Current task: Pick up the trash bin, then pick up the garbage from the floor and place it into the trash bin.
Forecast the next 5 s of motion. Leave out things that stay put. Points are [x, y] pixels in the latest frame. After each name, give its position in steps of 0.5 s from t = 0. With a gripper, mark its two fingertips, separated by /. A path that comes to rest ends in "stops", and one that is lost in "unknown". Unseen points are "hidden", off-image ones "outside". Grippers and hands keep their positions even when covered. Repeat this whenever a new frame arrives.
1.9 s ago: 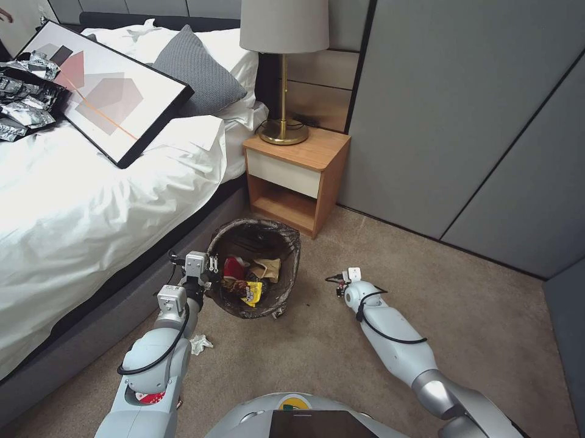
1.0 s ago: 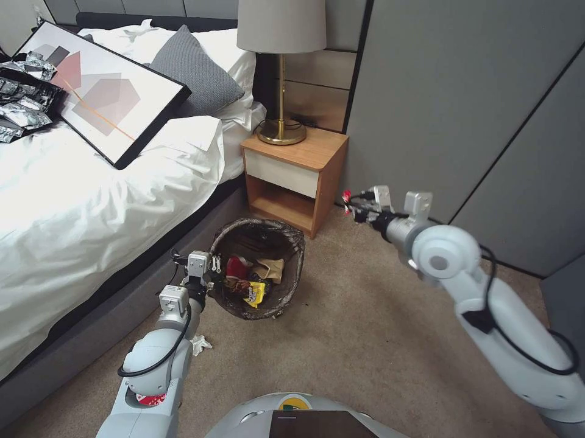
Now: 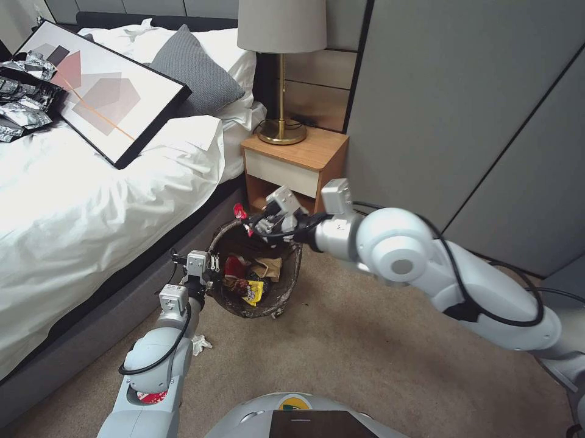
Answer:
small red wrapper: [243, 219] [247, 239] [246, 255] [243, 264] stops
long foil snack wrapper: [277, 296] [277, 296] [277, 296] [277, 296] [277, 296] [277, 296] [277, 296] [277, 296] [284, 295] [296, 295] [308, 295]
crumpled white tissue: [200, 344] [200, 344] [200, 344] [200, 344] [200, 344] [200, 344] [200, 344] [200, 344] [207, 340] [219, 332] [232, 326]
flattened red paper cup: [154, 398] [154, 398] [154, 398] [154, 398] [154, 398] [154, 398] [154, 398] [154, 398] [160, 393] [172, 385] [184, 374]
robot's right gripper: [266, 198]/[266, 198] [244, 245]/[244, 245] [252, 254]/[252, 255] [258, 240]/[242, 249] [265, 233]/[238, 250] [301, 178]/[269, 191] [323, 162]/[289, 176] [407, 142]/[365, 146] [425, 225]/[386, 221] [415, 225]/[377, 222] [413, 227]/[376, 225]

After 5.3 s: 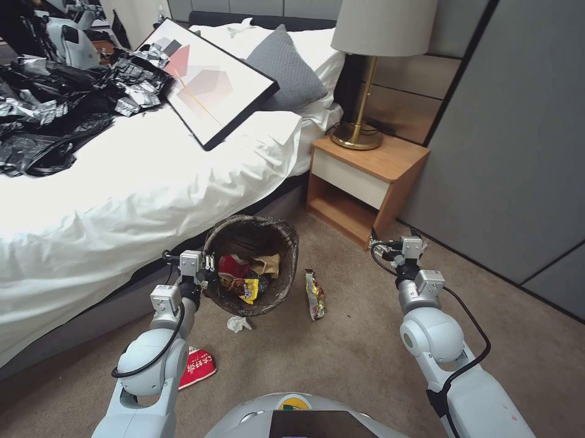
long foil snack wrapper: [314, 295] [330, 298] [338, 300] [340, 300] [341, 300] [342, 299] [341, 298] [346, 299] [349, 288] [343, 237] [338, 186]
crumpled white tissue: [239, 323] [252, 319] [259, 317] stops
flattened red paper cup: [190, 368] [203, 357] [209, 352] stops
robot's right gripper: [413, 228]/[375, 226] [412, 228]/[374, 226] [405, 227]/[368, 227] [358, 251]/[332, 250] [340, 279]/[315, 279] [357, 293]/[332, 293] [350, 299]/[331, 299] [347, 297]/[339, 297] [342, 284]/[342, 284] [367, 230]/[367, 230] [350, 176]/[350, 176]

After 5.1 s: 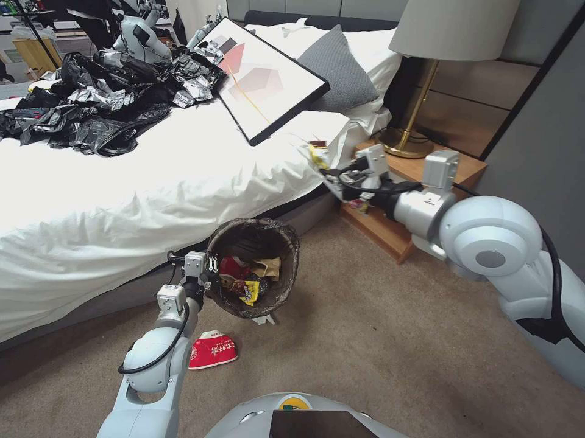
long foil snack wrapper: [336, 176] [304, 213] [272, 250] [260, 260] [248, 264] [245, 266] stops
crumpled white tissue: [262, 316] [262, 316] [262, 316] [262, 316] [262, 316] [262, 316] [262, 316] [262, 316] [271, 315] [292, 315] [309, 317]
flattened red paper cup: [211, 350] [211, 350] [211, 350] [211, 350] [211, 350] [211, 350] [211, 350] [211, 350] [219, 345] [240, 336] [256, 331]
robot's right gripper: [342, 172]/[342, 172] [256, 209]/[255, 209] [253, 252]/[253, 252] [247, 259]/[246, 259] [248, 243]/[233, 252] [264, 204]/[232, 220] [340, 139]/[302, 148] [434, 180]/[390, 182] [421, 226]/[382, 224] [414, 233]/[376, 229] [413, 233]/[376, 229]

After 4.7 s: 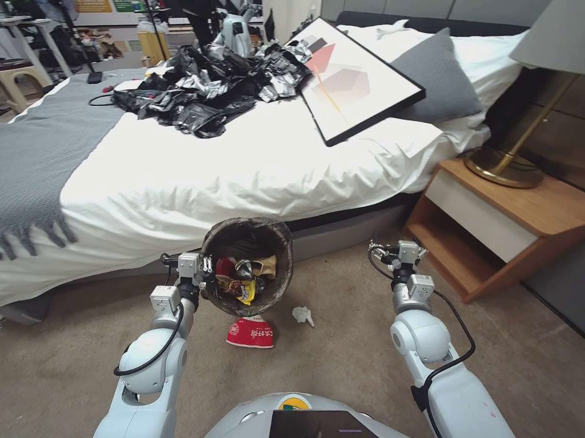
crumpled white tissue: [303, 316] [313, 317] [320, 318] [320, 318] [320, 318] [320, 318] [320, 319] [322, 321] [326, 323] [329, 322] [344, 267]
flattened red paper cup: [250, 332] [260, 330] [266, 328] stops
robot's right gripper: [414, 233]/[376, 229] [413, 232]/[376, 229] [392, 224]/[358, 224] [360, 256]/[333, 261] [340, 276]/[315, 281] [337, 306]/[312, 311] [332, 315]/[308, 321] [328, 315]/[313, 319] [322, 318]/[319, 319] [320, 318]/[320, 318] [331, 300]/[330, 301]

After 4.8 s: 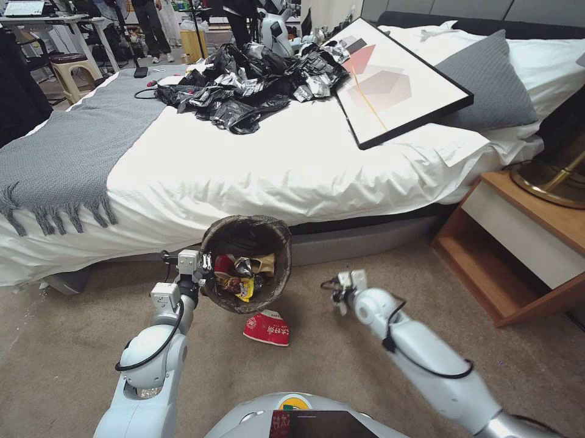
crumpled white tissue: [341, 301] [348, 215] [279, 181] [236, 255] [242, 259] [246, 260] stops
robot's right gripper: [321, 315]/[321, 315] [343, 227]/[343, 227] [264, 167]/[264, 167] [221, 238]/[221, 238] [231, 246]/[231, 246] [235, 239]/[226, 245] [245, 222]/[220, 238] [257, 184]/[226, 202] [408, 121]/[365, 129] [427, 237]/[387, 238] [406, 249]/[370, 249]

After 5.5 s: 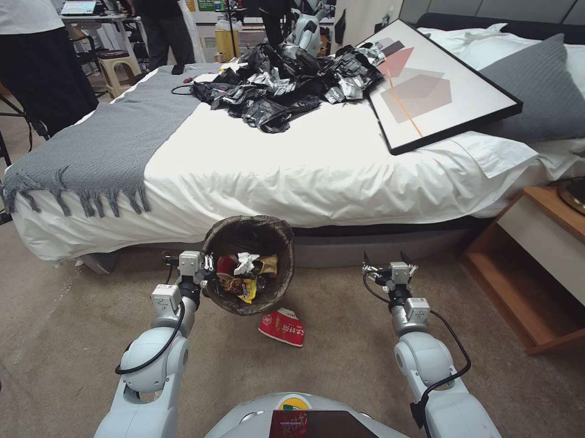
flattened red paper cup: [282, 328] [290, 328] [298, 328] [310, 330] [326, 335] [343, 341] [343, 341] [344, 342] [345, 345] [347, 346] [349, 348]
robot's right gripper: [401, 250]/[366, 251] [402, 248]/[367, 249] [401, 248]/[366, 249] [401, 247]/[367, 248] [400, 247]/[366, 248] [398, 248]/[364, 250] [373, 279]/[344, 282] [360, 306]/[335, 313] [367, 316]/[342, 323] [361, 322]/[336, 331] [360, 312]/[334, 322]

